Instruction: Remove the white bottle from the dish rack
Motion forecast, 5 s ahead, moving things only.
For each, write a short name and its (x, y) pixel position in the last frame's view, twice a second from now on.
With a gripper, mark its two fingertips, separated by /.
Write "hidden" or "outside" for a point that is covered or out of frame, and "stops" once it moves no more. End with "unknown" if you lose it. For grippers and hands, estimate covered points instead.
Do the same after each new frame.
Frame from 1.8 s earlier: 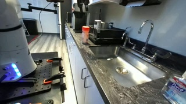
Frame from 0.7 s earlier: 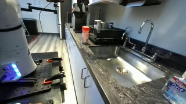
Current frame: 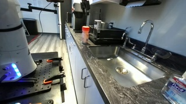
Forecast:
white bottle: (97, 27) (97, 27) (97, 27) (97, 27) (97, 27) (97, 27) (97, 27) (97, 27) (97, 24) (95, 16) (89, 11)
gripper: (88, 15)/(85, 14) (94, 15)/(90, 14) (95, 15)/(91, 14) (95, 16)/(91, 14) (95, 18)/(91, 17) (98, 21)/(94, 19) (100, 23)/(96, 21) (100, 23)/(96, 22) (99, 21)/(95, 20) (98, 11)/(93, 11) (92, 5)/(88, 5)

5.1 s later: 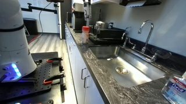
white bottle: (87, 10) (82, 12) (79, 17) (79, 21) (80, 22) (80, 24) (80, 26) (80, 28) (80, 29) (81, 30) (81, 31)
gripper: (90, 5)/(86, 4) (84, 7)/(80, 6) (82, 13)/(78, 11) (83, 17)/(79, 15) (83, 18)/(79, 16) (83, 20)/(79, 18) (82, 22)/(79, 20) (82, 23)/(79, 22) (82, 25)/(79, 24) (83, 26)/(80, 25) (84, 27)/(80, 25)

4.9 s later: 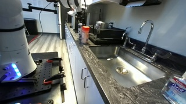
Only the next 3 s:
gripper: (84, 27)/(80, 25) (84, 27)/(79, 25) (83, 24)/(79, 23) (82, 19)/(78, 17) (78, 15)/(74, 13) (77, 11)/(73, 10) (78, 12)/(75, 11)

